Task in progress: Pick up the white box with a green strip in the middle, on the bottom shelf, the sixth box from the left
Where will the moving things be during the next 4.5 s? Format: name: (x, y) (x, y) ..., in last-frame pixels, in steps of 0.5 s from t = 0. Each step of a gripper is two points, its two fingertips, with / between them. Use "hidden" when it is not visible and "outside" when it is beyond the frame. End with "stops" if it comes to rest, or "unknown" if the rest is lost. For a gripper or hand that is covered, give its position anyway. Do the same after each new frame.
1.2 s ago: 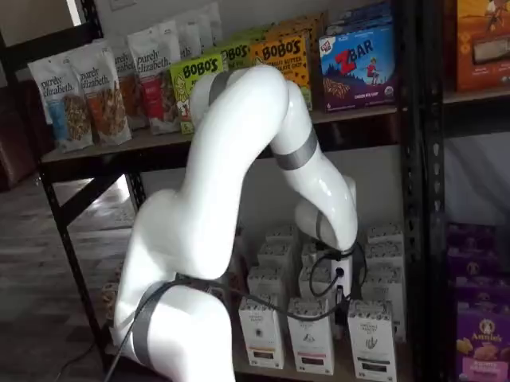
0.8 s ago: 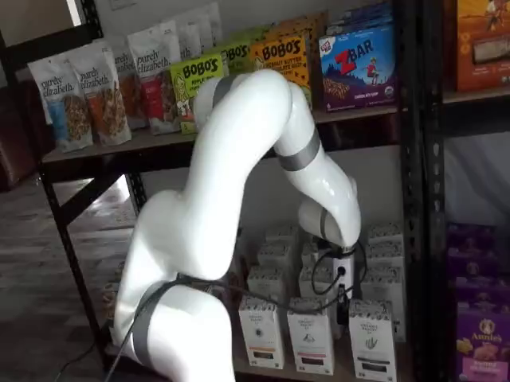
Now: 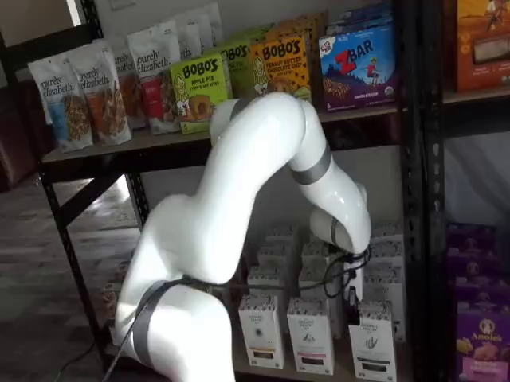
white box with green strip: (372, 341) (372, 341) (372, 341) (372, 341) (372, 341) (372, 340) (369, 341) (359, 345) (343, 352) (328, 352)
gripper: (354, 320)/(355, 293) (359, 322)/(360, 296) (364, 327)/(365, 302) (364, 329)/(365, 306) (366, 326)/(366, 307) (366, 325)/(366, 309) (364, 324)/(365, 308) (353, 327)/(353, 311) (334, 338)/(335, 320) (319, 335)/(320, 316)

